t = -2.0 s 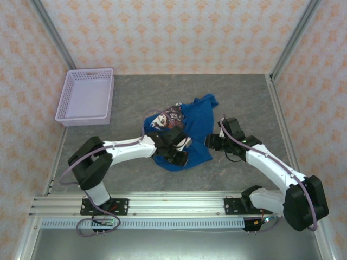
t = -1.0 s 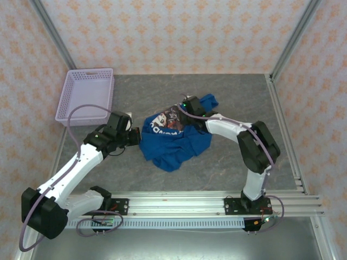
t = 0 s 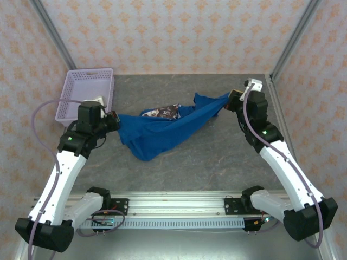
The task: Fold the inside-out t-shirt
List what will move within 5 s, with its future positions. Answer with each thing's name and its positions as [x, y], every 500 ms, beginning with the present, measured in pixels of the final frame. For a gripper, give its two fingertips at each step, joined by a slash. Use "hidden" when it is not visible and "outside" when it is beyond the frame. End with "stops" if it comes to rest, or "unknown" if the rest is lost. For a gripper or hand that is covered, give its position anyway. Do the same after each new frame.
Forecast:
blue t-shirt: [168, 125] [159, 129] [167, 138] [167, 138] [168, 139] stops
robot's left gripper: [115, 117]/[115, 117] [100, 116]/[100, 116] [112, 126]/[112, 126] [113, 125]/[113, 125] [112, 124]/[112, 124] [110, 127]/[110, 127] [111, 131]/[111, 131] stops
robot's right gripper: [234, 91]/[234, 91] [240, 123]/[240, 123] [227, 137]/[235, 140] [214, 138]/[222, 139] [228, 122]/[228, 122] [231, 150]/[231, 150] [222, 146]/[228, 148] [215, 145]/[221, 147] [216, 144]/[216, 144] [220, 141]/[220, 141] [218, 145]/[223, 147]

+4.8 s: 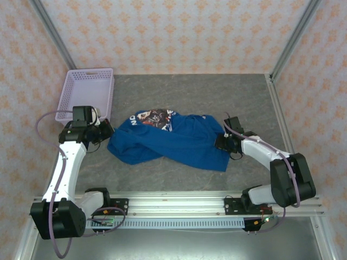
blue t-shirt: [171, 139] [171, 139] [170, 126] [169, 114] [169, 109] [170, 117] [170, 121] stops
robot's left gripper: [111, 130]/[111, 130] [111, 130]/[111, 130] [111, 130]/[111, 130] [69, 79]/[69, 79] [30, 69]/[30, 69] [99, 59]/[99, 59] [118, 70]/[129, 64] [129, 121]/[141, 114] [132, 146]/[144, 141] [131, 148]/[142, 144] [129, 146]/[137, 141]
robot's right gripper: [218, 144]/[222, 145] [216, 145]/[219, 146] [217, 139]/[217, 139] [263, 77]/[263, 77] [318, 78]/[318, 78] [255, 61]/[255, 61] [237, 71]/[245, 72] [218, 138]/[227, 139] [215, 147]/[223, 149] [221, 149]/[226, 150] [234, 146]/[235, 146]

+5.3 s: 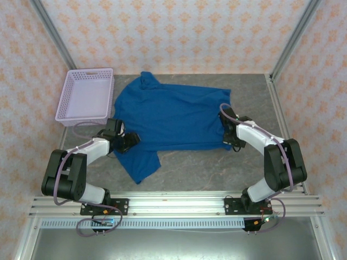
robot's right gripper: [236, 142]/[237, 142] [245, 128]/[248, 129] [235, 139]/[243, 140] [223, 151]/[228, 153] [236, 139]/[236, 139] [242, 130]/[245, 130] [235, 138]/[242, 139] [232, 144]/[240, 146] [228, 153]/[234, 156] [237, 132]/[237, 132] [235, 127]/[235, 127]

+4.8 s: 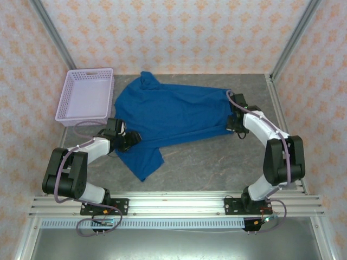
robot's right gripper: [236, 128]/[236, 128] [229, 118]/[232, 119] [227, 125]/[234, 126] [226, 124]/[231, 124] [234, 117]/[234, 117] [230, 119]/[230, 119] [235, 142]/[235, 142] [231, 138]/[238, 142] [231, 136]/[236, 139] [233, 138]/[234, 138] [237, 133]/[237, 133]

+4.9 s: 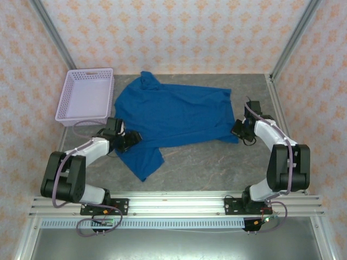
blue t-shirt: [168, 118] [166, 117] [166, 116] [166, 116] [169, 106] [162, 115] [176, 120] [174, 60] [174, 84] [179, 109] [181, 118]
robot's left gripper: [129, 145]/[139, 139] [127, 160]/[141, 156] [133, 178]/[145, 176] [141, 171]/[141, 171] [101, 105]/[101, 105] [45, 82]/[45, 82] [87, 44]/[87, 44] [71, 12]/[71, 12] [123, 100]/[123, 100] [134, 144]/[134, 144] [135, 161]/[135, 161]
robot's right gripper: [237, 134]/[237, 134] [236, 127]/[236, 127] [235, 124]/[235, 124] [235, 122]/[235, 123] [247, 94]/[247, 94] [283, 80]/[283, 80] [276, 62]/[276, 62] [283, 5]/[283, 5] [252, 70]/[252, 70] [246, 123]/[246, 123] [250, 144]/[251, 144]

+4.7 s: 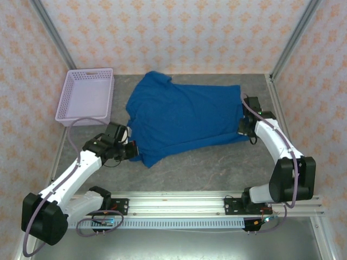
blue t-shirt: [181, 116] [181, 119] [181, 121] [181, 122] [181, 124] [181, 124] [181, 125] [179, 122] [179, 119] stops
robot's left gripper: [136, 152]/[136, 152] [132, 164]/[134, 164] [121, 147]/[134, 143] [135, 136]/[148, 134] [137, 149]/[149, 147] [138, 114]/[149, 109] [132, 107]/[143, 103] [133, 99]/[144, 96] [130, 92]/[142, 89] [150, 122]/[161, 122] [157, 161]/[166, 164]
robot's right gripper: [249, 132]/[249, 132] [249, 148]/[252, 149] [242, 132]/[251, 136] [230, 140]/[238, 144] [240, 145]/[246, 150] [224, 131]/[232, 136] [221, 127]/[229, 132] [227, 123]/[235, 128] [226, 113]/[234, 118] [224, 117]/[233, 121] [223, 121]/[232, 125]

